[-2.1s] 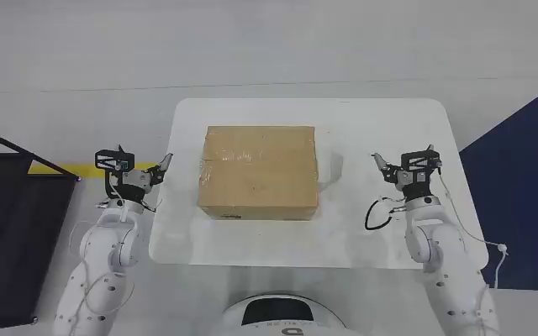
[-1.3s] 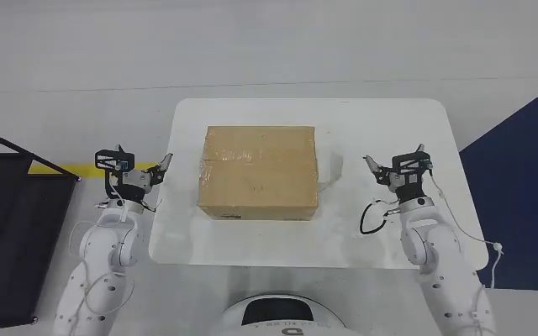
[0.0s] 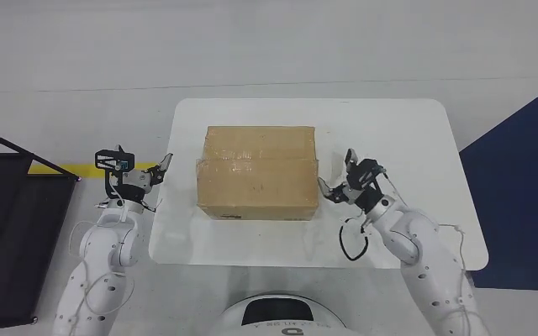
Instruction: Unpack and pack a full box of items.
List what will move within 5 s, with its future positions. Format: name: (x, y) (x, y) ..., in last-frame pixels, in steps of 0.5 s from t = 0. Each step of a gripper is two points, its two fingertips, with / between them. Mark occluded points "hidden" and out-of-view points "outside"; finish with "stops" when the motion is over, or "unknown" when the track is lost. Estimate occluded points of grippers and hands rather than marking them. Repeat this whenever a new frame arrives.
brown cardboard box: (259, 173) (259, 173) (259, 173) (259, 176) (258, 180) (258, 185) (258, 184) (262, 182) stops
robot's right gripper: (308, 186)/(343, 151) (310, 227)/(325, 177) (320, 170)/(359, 144) (313, 203)/(331, 160) (315, 224)/(329, 177) (321, 201)/(343, 155) (305, 166)/(338, 132) (305, 152)/(344, 123) (302, 165)/(337, 130) (297, 144)/(338, 116) (301, 102)/(344, 89)

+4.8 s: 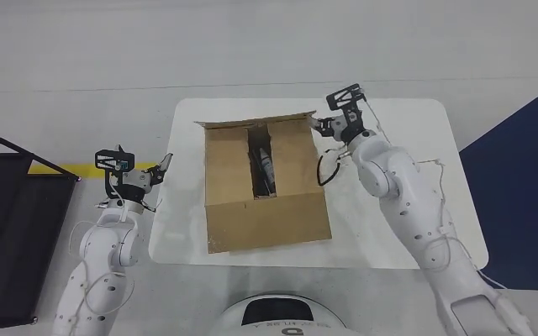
brown cardboard box: (264, 180) (264, 179) (264, 175) (264, 175) (264, 175) (264, 175) (259, 175) (254, 176) (255, 175) (258, 175) (260, 175)
robot's left gripper: (117, 147)/(173, 155) (117, 147)/(173, 155) (117, 147)/(173, 155) (118, 127)/(181, 140) (201, 132)/(245, 164) (224, 141)/(260, 178) (234, 142)/(267, 180) (239, 134)/(275, 172) (281, 134)/(312, 181) (282, 124)/(317, 168) (167, 125)/(218, 149)
robot's right gripper: (301, 118)/(346, 96) (298, 113)/(339, 101) (308, 123)/(339, 106) (307, 144)/(335, 122) (308, 174)/(321, 143) (304, 185)/(315, 154) (305, 197)/(311, 170) (312, 203)/(312, 175) (397, 198)/(381, 150) (384, 209)/(370, 158) (362, 204)/(354, 156)

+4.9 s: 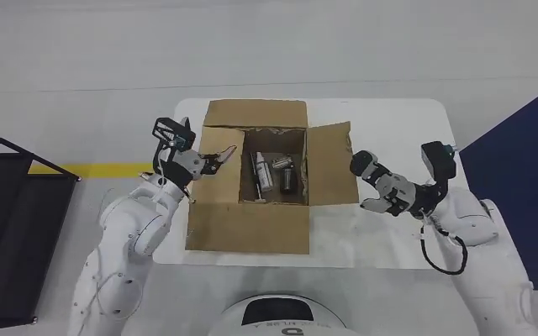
dark brown jar: (288, 181) (288, 181) (289, 180) (291, 180) (294, 179) (296, 179) (299, 179) stops
robot's left gripper: (186, 120)/(238, 149) (155, 142)/(198, 158) (167, 148)/(204, 161) (172, 147)/(210, 159) (135, 148)/(178, 153) (161, 149)/(202, 157) (172, 146)/(213, 158) (176, 146)/(216, 159) (145, 143)/(186, 149) (117, 157)/(151, 154) (115, 148)/(150, 146)
robot's right gripper: (362, 207)/(351, 158) (356, 209)/(350, 159) (301, 210)/(298, 162) (263, 189)/(272, 158) (239, 181)/(255, 160) (225, 162)/(253, 159) (224, 156)/(252, 160) (217, 150)/(237, 157) (194, 167)/(210, 156) (183, 181)/(202, 165) (181, 190)/(196, 168)

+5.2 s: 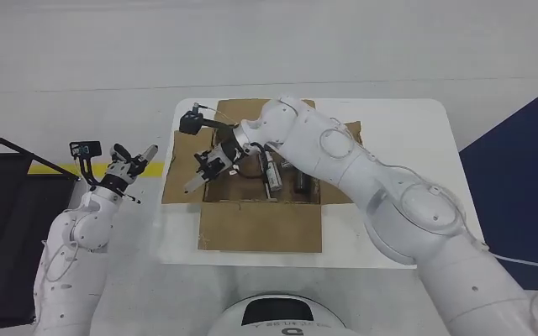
robot's right gripper: (186, 192)/(198, 165) (217, 175)/(225, 146) (219, 187)/(227, 153) (229, 191)/(248, 148) (243, 187)/(268, 150) (258, 188)/(285, 156) (258, 192)/(285, 161) (251, 179)/(275, 155) (263, 156)/(263, 156) (262, 164)/(274, 152) (255, 176)/(286, 142)

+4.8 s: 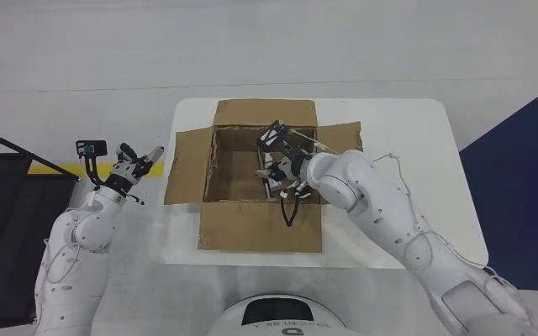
robot's right gripper: (255, 175)/(285, 143) (255, 176)/(286, 142) (255, 176)/(286, 142) (254, 177)/(285, 143) (250, 180)/(283, 147) (256, 167)/(294, 148) (264, 167)/(299, 153) (274, 165)/(293, 157) (274, 165)/(290, 158) (290, 155)/(291, 154) (265, 160)/(291, 146)

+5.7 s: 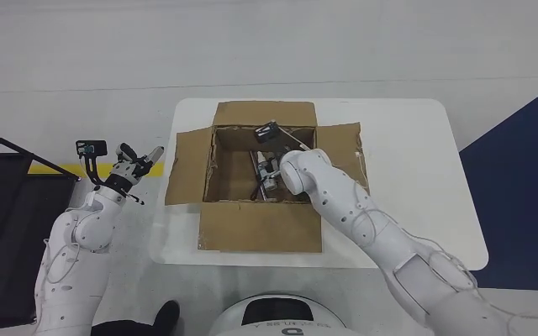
small clear jar: hidden hidden hidden (301, 160) (356, 164) (400, 168) (402, 174) (403, 177) hidden hidden hidden
robot's right gripper: (261, 165)/(287, 152) (263, 162)/(279, 154) (281, 157)/(302, 149) (289, 160)/(309, 152) (389, 164)/(405, 167) (401, 157)/(414, 164) (403, 165)/(418, 172) (399, 166)/(417, 174) (398, 158)/(437, 176) (377, 163)/(411, 164) (340, 161)/(383, 141)

